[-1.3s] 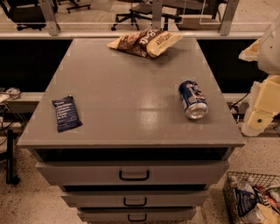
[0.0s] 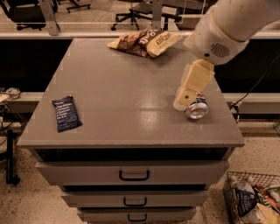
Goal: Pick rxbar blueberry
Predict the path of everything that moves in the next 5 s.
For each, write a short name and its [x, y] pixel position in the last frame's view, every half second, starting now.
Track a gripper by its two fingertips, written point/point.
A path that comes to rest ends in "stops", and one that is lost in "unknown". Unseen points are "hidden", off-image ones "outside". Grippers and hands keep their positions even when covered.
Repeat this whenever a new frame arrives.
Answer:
dark blue RXBAR blueberry bar: [67, 114] [67, 114] [67, 114] [67, 114] [67, 114] [67, 114] [67, 114] [67, 114] [68, 113] [72, 104] [73, 92]
robot gripper: [178, 107]/[184, 43] [150, 106]/[160, 45] [122, 105]/[136, 48] [96, 108]/[114, 53] [77, 118]/[95, 66] [58, 129]/[77, 78] [52, 129]/[67, 88] [53, 125]/[62, 98] [59, 114]/[61, 105] [65, 101]/[66, 95] [66, 86]/[67, 81]

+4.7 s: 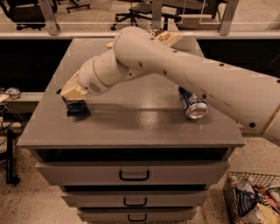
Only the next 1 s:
dark blue RXBAR blueberry bar: [73, 101] [73, 88] [74, 76]
robot gripper: [67, 96]/[68, 91] [67, 81]/[68, 77] [69, 66]/[70, 62]

